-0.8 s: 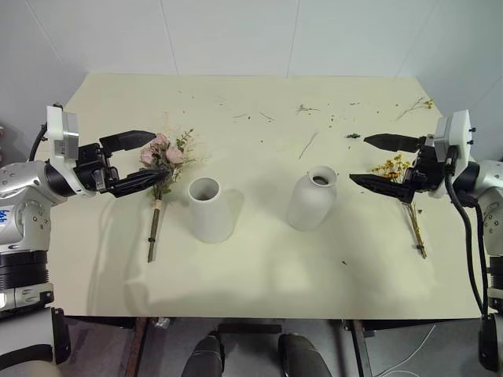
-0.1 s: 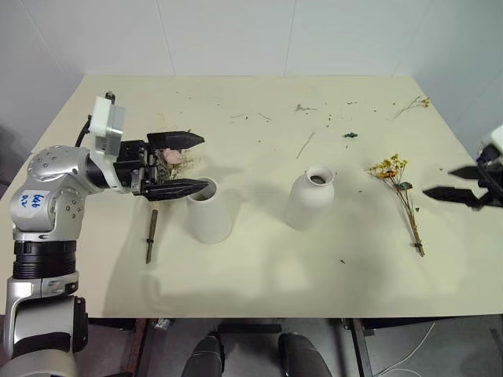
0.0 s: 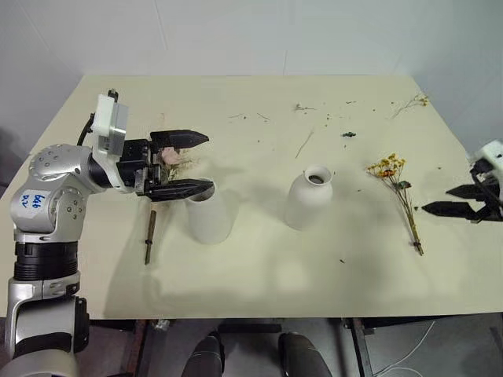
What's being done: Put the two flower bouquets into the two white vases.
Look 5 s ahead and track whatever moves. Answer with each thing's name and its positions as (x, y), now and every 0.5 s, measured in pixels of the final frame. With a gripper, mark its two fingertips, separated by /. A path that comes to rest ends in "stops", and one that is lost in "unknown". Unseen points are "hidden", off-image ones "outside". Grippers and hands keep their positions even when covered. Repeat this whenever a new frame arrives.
yellow flower bouquet: (398, 193) (398, 193) (389, 190) (385, 90) (369, 40) (348, 67) (330, 106) (321, 141) stops
pink rose bouquet: (163, 179) (163, 179) (163, 179) (163, 179) (163, 179) (163, 179) (163, 179) (163, 179) (163, 179) (172, 181) (156, 125)
left gripper: (209, 139)/(214, 184) (202, 144)/(209, 190) (197, 140)/(206, 187) (194, 135)/(203, 177) (197, 131)/(207, 170) (199, 129)/(208, 168) (177, 133)/(189, 169) (145, 167)/(164, 191) (169, 209)/(187, 217) (163, 214)/(171, 218) (157, 177)/(161, 180)
right gripper: (446, 192)/(421, 207) (415, 205)/(399, 214) (401, 206)/(394, 211) (385, 120)/(381, 125) (355, 83)/(351, 88) (336, 116)/(332, 121) (349, 133)/(334, 148) (378, 140)/(356, 174) (362, 159)/(355, 200) (351, 167)/(349, 211) (348, 166)/(345, 211)

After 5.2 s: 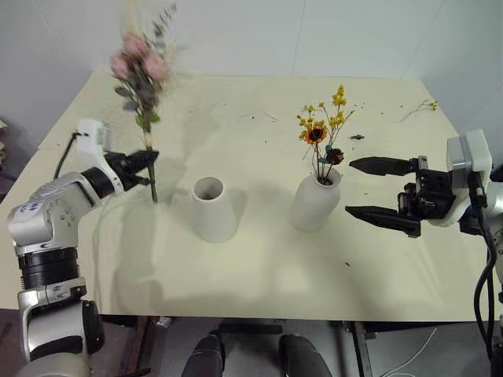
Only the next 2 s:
pink rose bouquet: (143, 86) (124, 31) (159, 49) (199, 108) (232, 161)
left gripper: (155, 152)/(159, 154) (167, 94)/(172, 97) (200, 128)/(204, 132) (196, 154)/(220, 171) (164, 153)/(173, 192)
right gripper: (349, 163)/(345, 208) (350, 157)/(342, 198) (351, 157)/(340, 197) (351, 155)/(338, 194) (354, 158)/(342, 196)

